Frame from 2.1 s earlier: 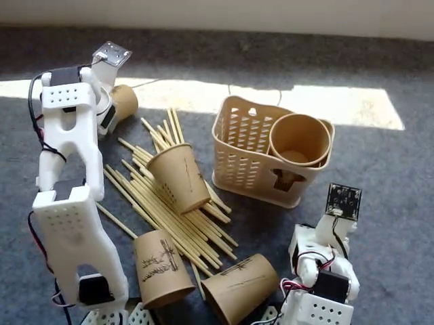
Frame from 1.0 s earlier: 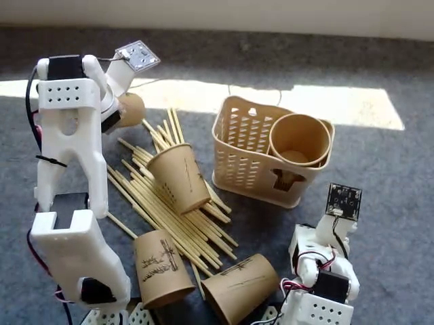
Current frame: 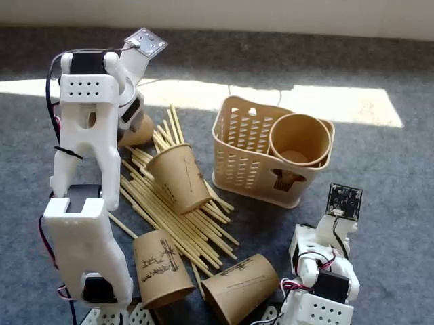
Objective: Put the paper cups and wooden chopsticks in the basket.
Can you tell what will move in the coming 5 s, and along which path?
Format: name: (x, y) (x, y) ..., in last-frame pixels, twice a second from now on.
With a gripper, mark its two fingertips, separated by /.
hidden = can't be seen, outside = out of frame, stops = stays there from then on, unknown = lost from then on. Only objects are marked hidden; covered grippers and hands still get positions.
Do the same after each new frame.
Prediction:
brown paper cup: (123, 127) (120, 112) (117, 98) (123, 88) (159, 95) (210, 98) (249, 117) (284, 140) (293, 142) (297, 143) (298, 143)
left gripper: (115, 132)/(121, 137) (115, 119)/(121, 123) (115, 105)/(121, 110) (122, 96)/(128, 100) (158, 101)/(164, 105) (205, 103)/(211, 107) (242, 121)/(249, 125) (277, 143)/(283, 147) (287, 133)/(298, 152) (254, 127)/(270, 151) (193, 123)/(212, 145)

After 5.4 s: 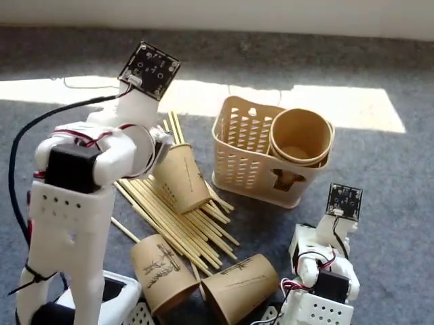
brown paper cup: (163, 275) (162, 275) (165, 274) (165, 276) (166, 278) (166, 280) (166, 280) (156, 280) (153, 272) (152, 262) (155, 246)
left gripper: (144, 121)/(166, 140) (128, 171)/(148, 188) (151, 215)/(172, 234) (154, 224)/(175, 244) (157, 234)/(178, 253) (160, 244)/(180, 263) (172, 227)/(192, 247) (174, 269)/(189, 295) (170, 258)/(185, 278) (166, 248)/(174, 257) (167, 234)/(172, 239)

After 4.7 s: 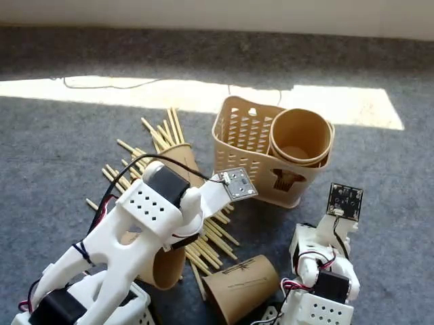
brown paper cup: (151, 257) (163, 235) (184, 207) (214, 165) (257, 110) (304, 121) (313, 132) (315, 129) (309, 131) (300, 138) (300, 138)
left gripper: (165, 244)/(170, 248) (173, 223)/(179, 228) (190, 195)/(195, 200) (205, 146)/(211, 151) (231, 73)/(237, 76) (283, 83)/(288, 87) (296, 99)/(301, 103) (293, 106)/(308, 114) (283, 103)/(306, 113) (245, 89)/(269, 96) (179, 89)/(205, 92)

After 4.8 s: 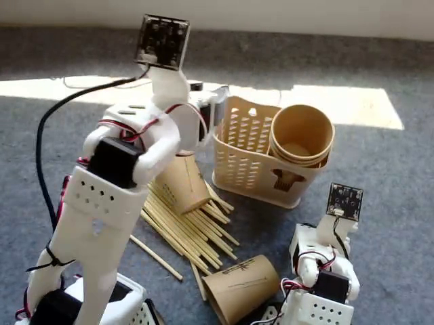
brown paper cup: (180, 178) (180, 178) (180, 178) (180, 178) (180, 178) (184, 181) (191, 188) (196, 196) (198, 213) (196, 221) (199, 214)
left gripper: (202, 83)/(228, 87) (145, 97)/(172, 100) (106, 110)/(133, 114) (104, 136)/(129, 139) (119, 148)/(144, 150) (135, 157)/(160, 159) (144, 167)/(169, 169) (140, 179)/(165, 183) (134, 186)/(156, 194) (133, 185)/(153, 194) (129, 184)/(147, 194)

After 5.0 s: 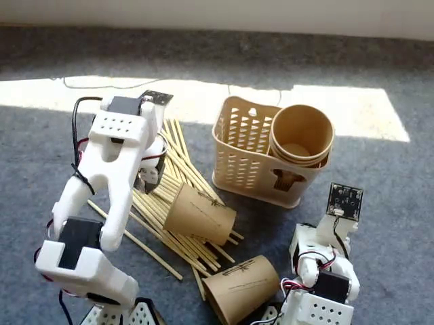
brown paper cup: (199, 214) (199, 214) (199, 214) (203, 216) (206, 218) (208, 215) (206, 205) (198, 194) (199, 191) (198, 172) (195, 140)
left gripper: (129, 184)/(147, 194) (132, 188)/(150, 196) (142, 196)/(167, 206) (150, 198)/(175, 208) (161, 207)/(185, 219) (176, 217)/(193, 231) (187, 212)/(196, 222) (190, 208)/(195, 213) (191, 205)/(196, 209) (188, 187)/(193, 192) (182, 160)/(188, 165)

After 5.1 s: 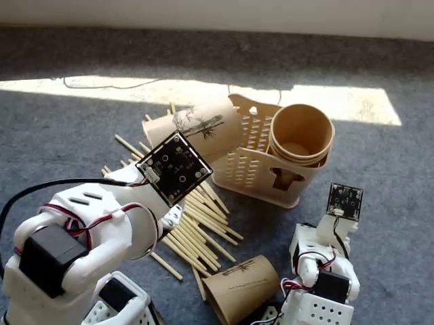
brown paper cup: (195, 134) (207, 115) (225, 94) (255, 90) (264, 102) (247, 96) (248, 97) (248, 99) stops
left gripper: (181, 155)/(186, 160) (193, 137)/(199, 142) (211, 116)/(218, 121) (242, 110)/(248, 114) (258, 120)/(271, 134) (250, 116)/(273, 142) (247, 118)/(271, 141) (245, 122)/(272, 141) (243, 126)/(273, 140) (245, 128)/(277, 140) (241, 130)/(272, 140)

